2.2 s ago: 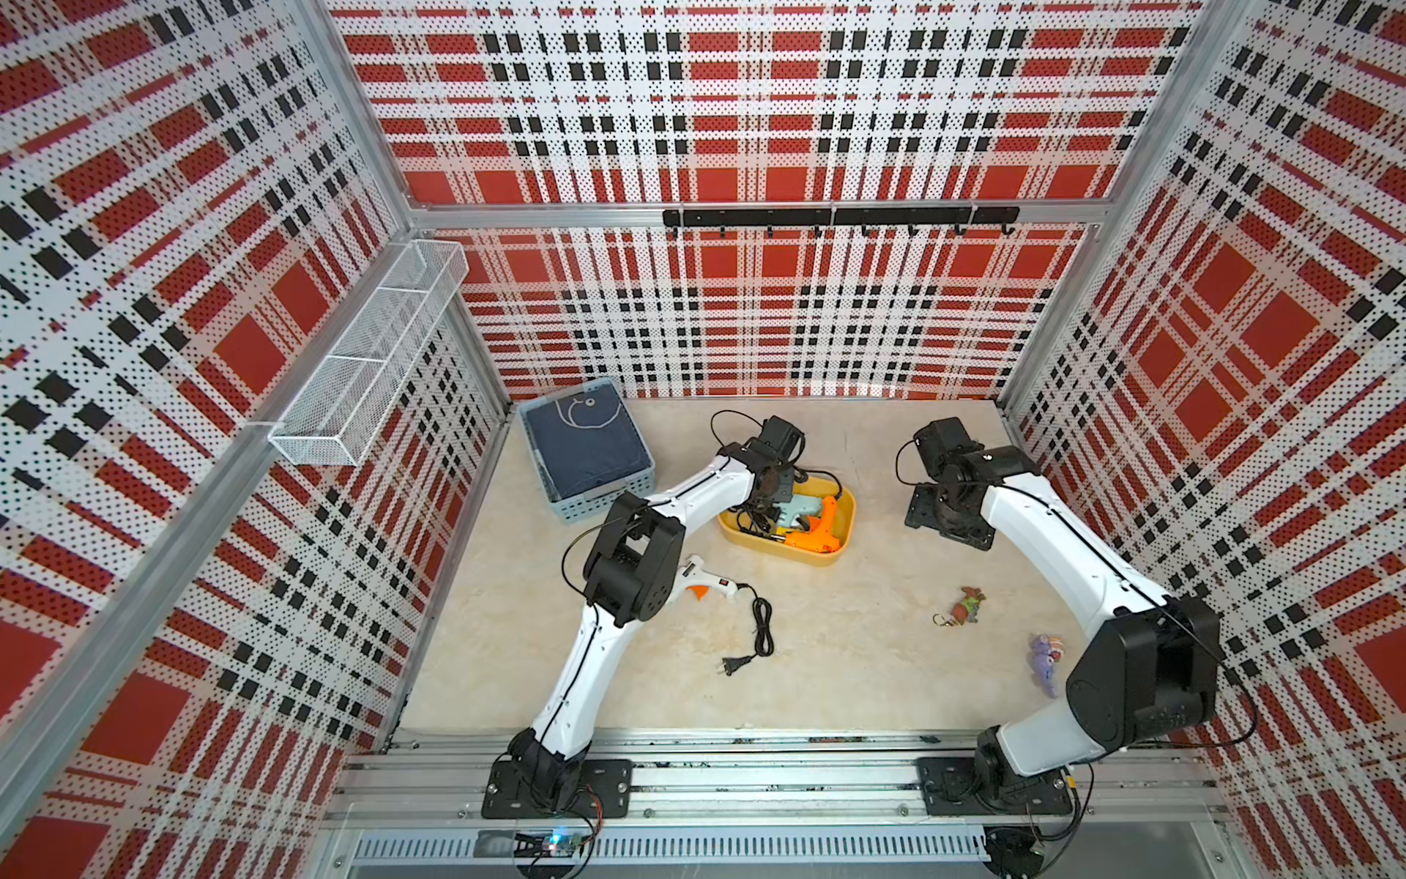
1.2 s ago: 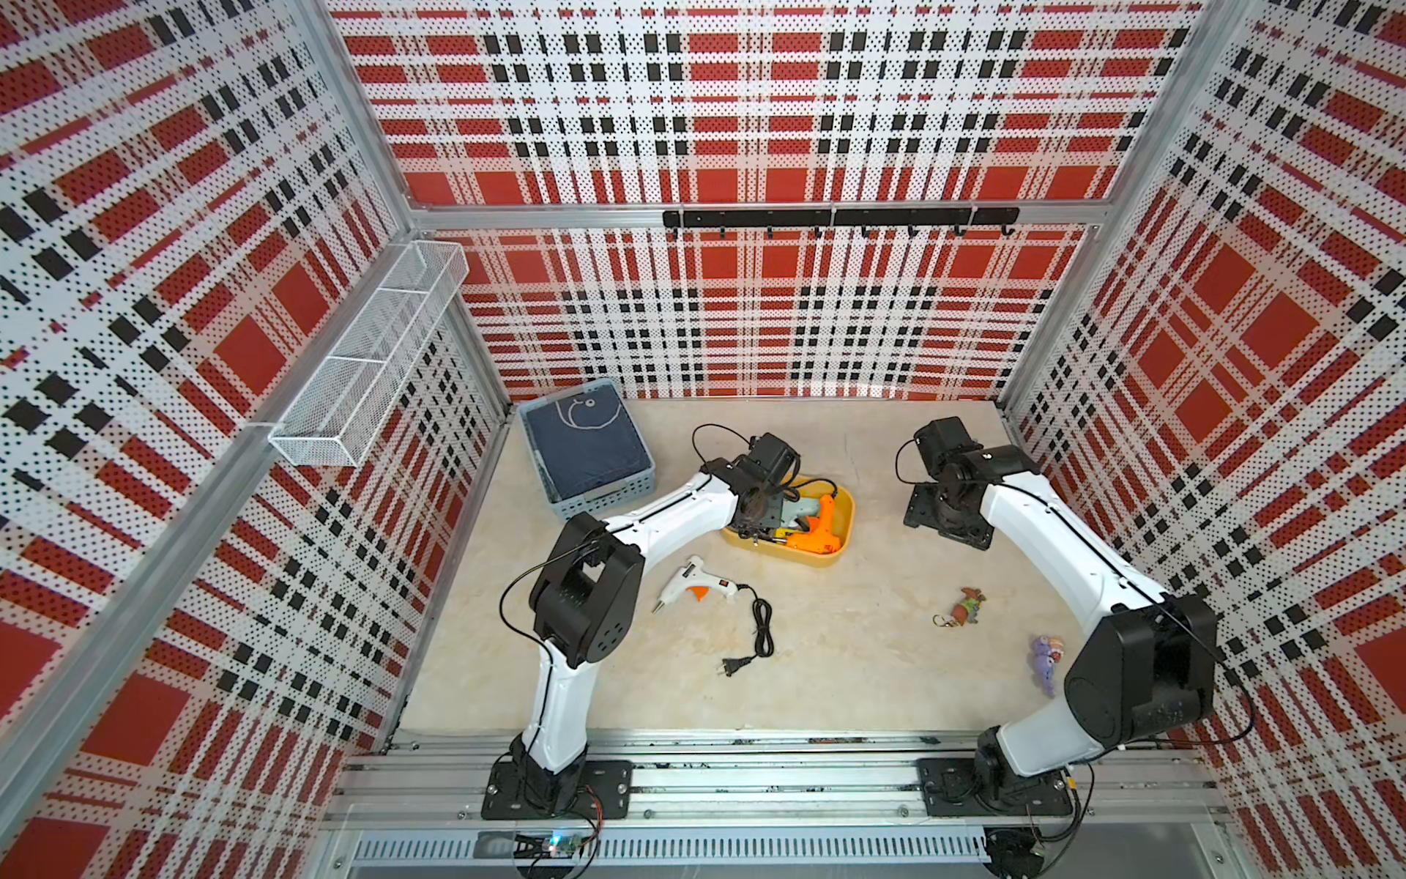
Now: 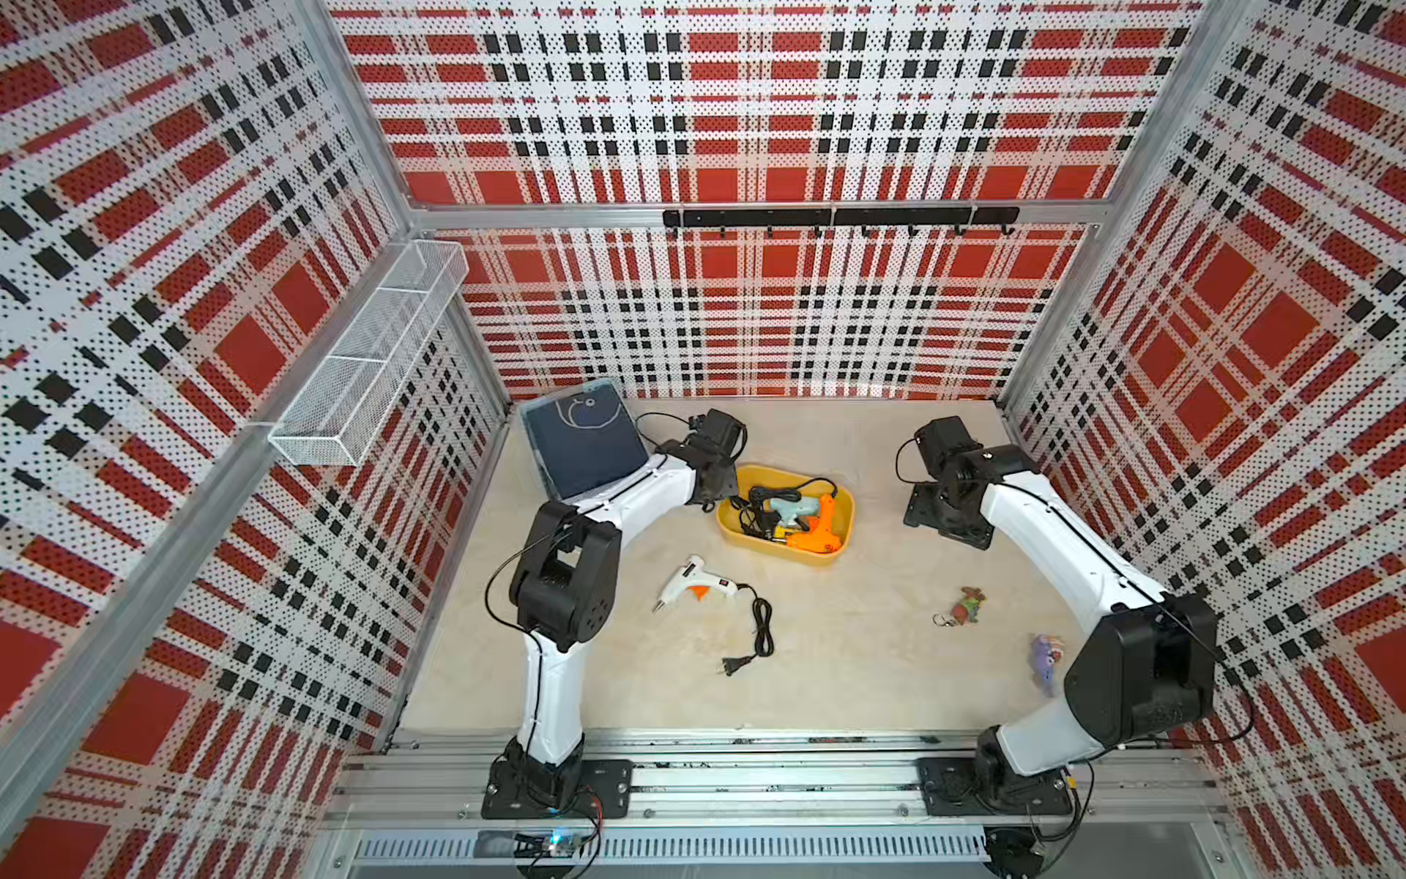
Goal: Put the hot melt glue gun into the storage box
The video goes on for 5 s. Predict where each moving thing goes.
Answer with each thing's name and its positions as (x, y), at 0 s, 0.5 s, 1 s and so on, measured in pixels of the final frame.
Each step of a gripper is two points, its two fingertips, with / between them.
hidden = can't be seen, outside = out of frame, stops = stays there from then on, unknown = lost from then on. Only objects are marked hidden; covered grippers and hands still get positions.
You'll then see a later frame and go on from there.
white glue gun with black cord: (696, 582) (696, 582) (696, 582) (696, 582) (696, 582) (698, 555) (703, 486) (721, 422) hidden hidden hidden
robot's left gripper: (714, 486)/(715, 486) (758, 506)/(759, 505) (744, 464)/(767, 461) (683, 520)/(718, 517) (644, 583)/(690, 592) (672, 587)/(681, 590) (675, 505)/(686, 507) (681, 444)/(695, 446) (710, 457)/(720, 464) (659, 479)/(667, 486) (687, 456)/(695, 462)

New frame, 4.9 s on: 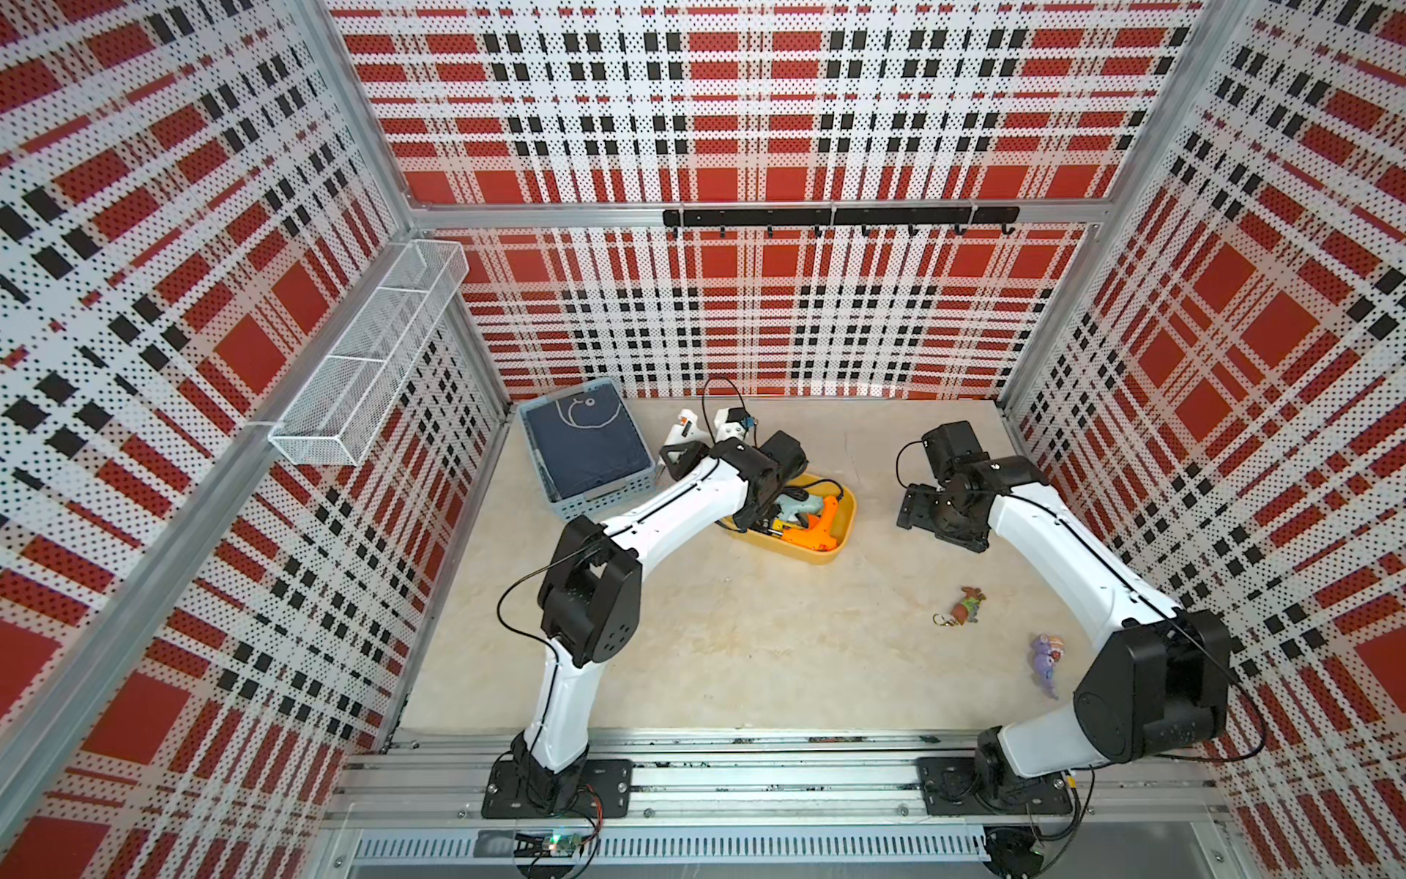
white glue gun with black cord: hidden hidden hidden hidden (773, 468) hidden (793, 505) (813, 514) stops
robot's left gripper: (667, 454)/(675, 460) (726, 469)/(733, 476) (766, 495)/(774, 503) (721, 475)/(735, 474) (754, 531)/(764, 523) (787, 492)/(791, 479) (817, 509)/(817, 495) (836, 528)/(837, 515) (823, 521)/(828, 472) (744, 448)/(740, 389) (560, 524)/(542, 466)
robot's right gripper: (908, 520)/(957, 536) (910, 521)/(959, 537) (911, 526)/(959, 542) (911, 528)/(960, 544) (911, 529)/(959, 545) (910, 530)/(959, 546) (908, 530)/(957, 545) (908, 529)/(957, 545) (900, 510)/(953, 528) (813, 478)/(865, 488) (761, 506)/(810, 490)

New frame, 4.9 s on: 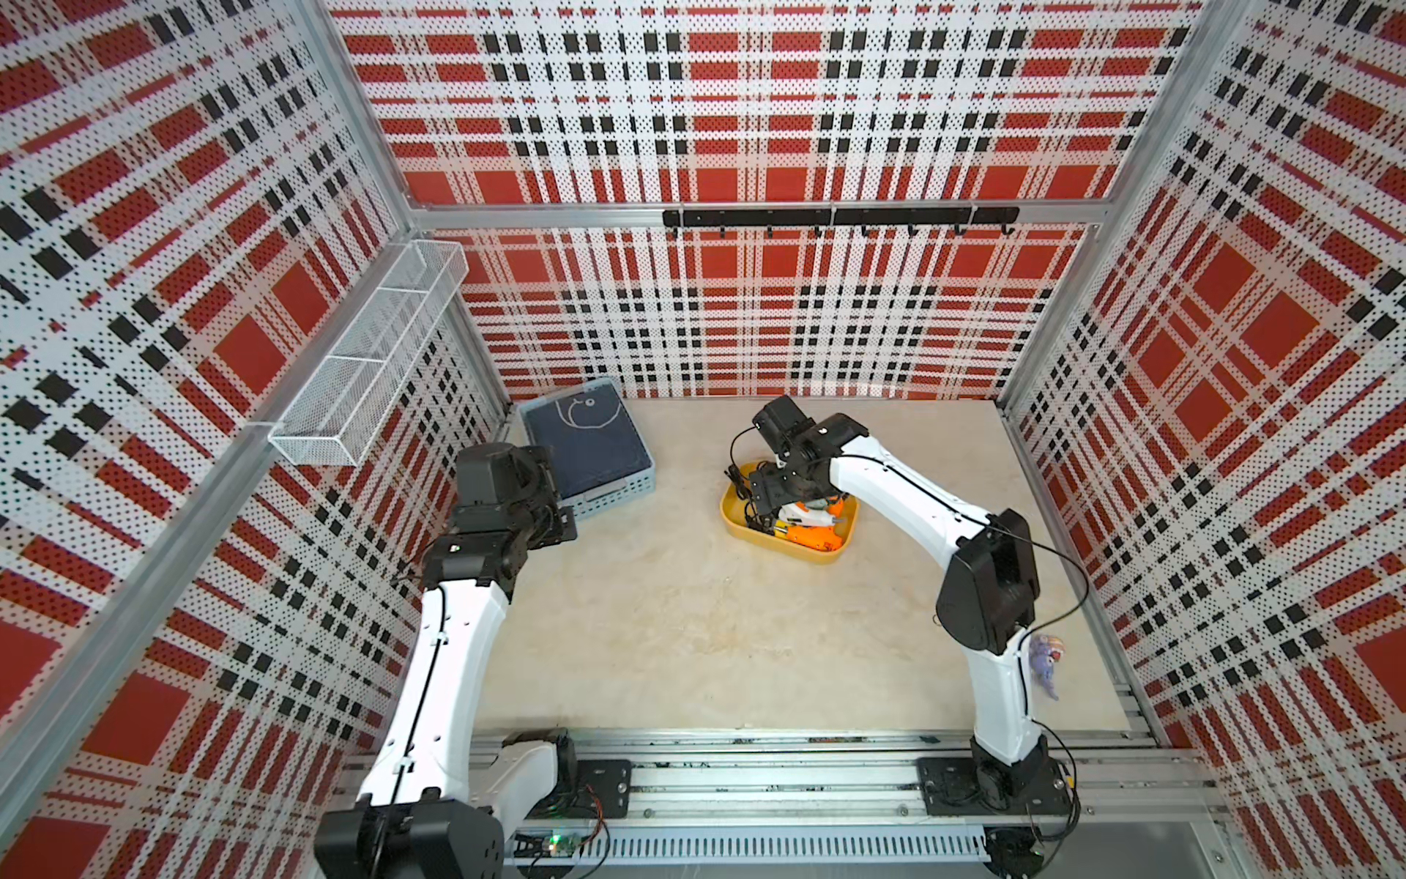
white glue gun with black cord: (802, 512) (802, 515) (804, 508) (826, 494) (817, 523) (814, 525) (813, 525) (813, 525) (811, 523) (818, 529) (807, 530)
robot's left gripper: (570, 508)/(552, 450) (551, 539)/(538, 479) stops
robot's right gripper: (762, 501)/(813, 489) (776, 508)/(801, 498) (788, 489)/(801, 483) (802, 480)/(813, 471) (794, 514)/(802, 503) (781, 515)/(804, 490) (758, 513)/(791, 482) (784, 497)/(811, 480) (789, 488)/(802, 479) (774, 513)/(781, 498) (756, 535)/(758, 520)

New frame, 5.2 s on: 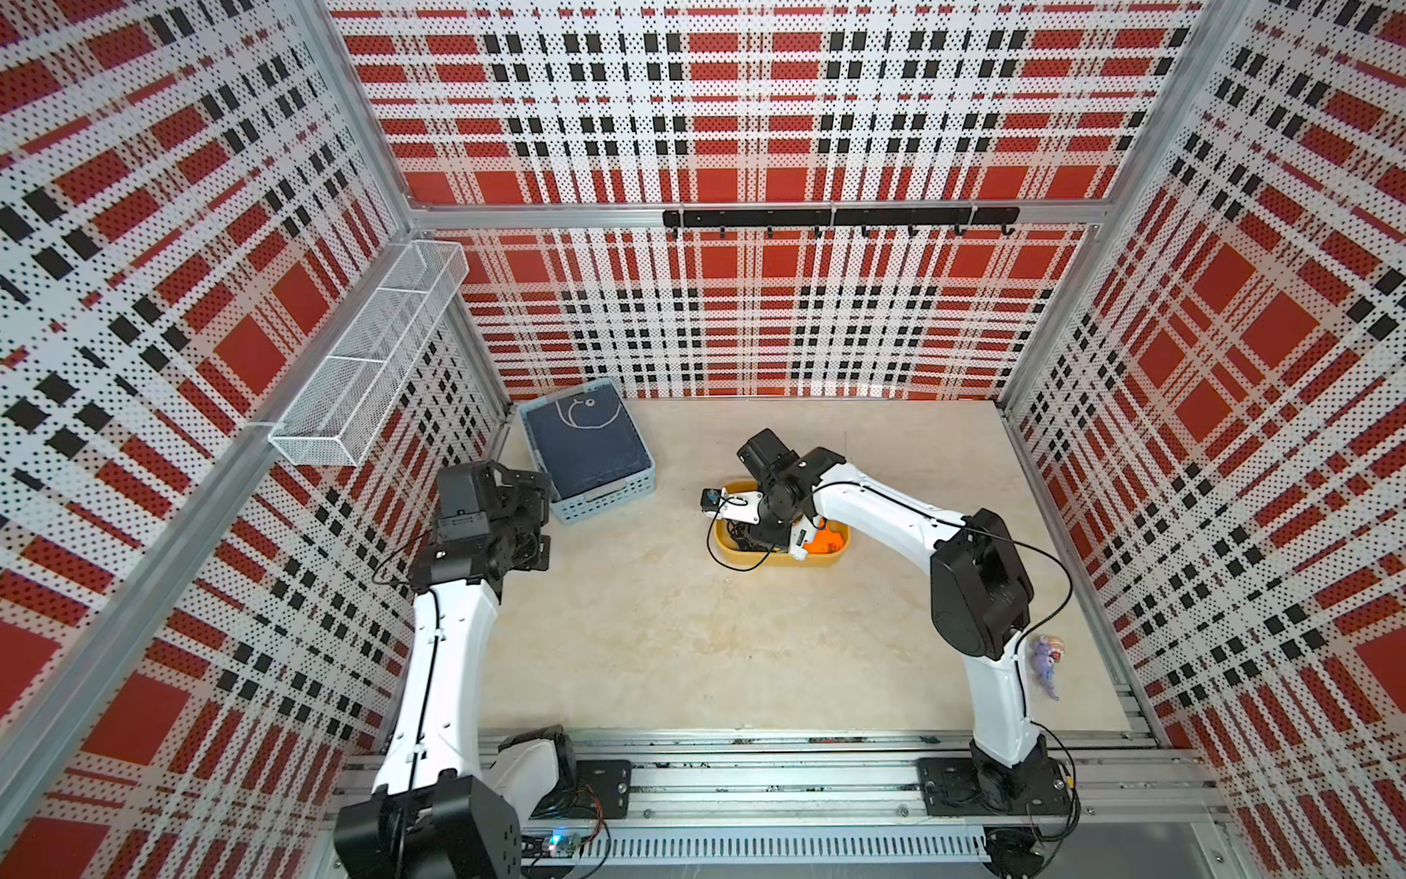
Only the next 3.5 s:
robot's left gripper: (547, 537)/(547, 478) (549, 538)/(550, 480) (550, 539)/(551, 481) (535, 516)/(538, 457) (482, 515)/(527, 473) (483, 534)/(537, 503) (521, 531)/(574, 508) (526, 527)/(581, 508)
robot's right gripper: (754, 539)/(756, 523) (757, 523)/(760, 507) (746, 538)/(752, 507) (740, 468)/(763, 415) (950, 493)/(1009, 498) (935, 512)/(988, 522) stops

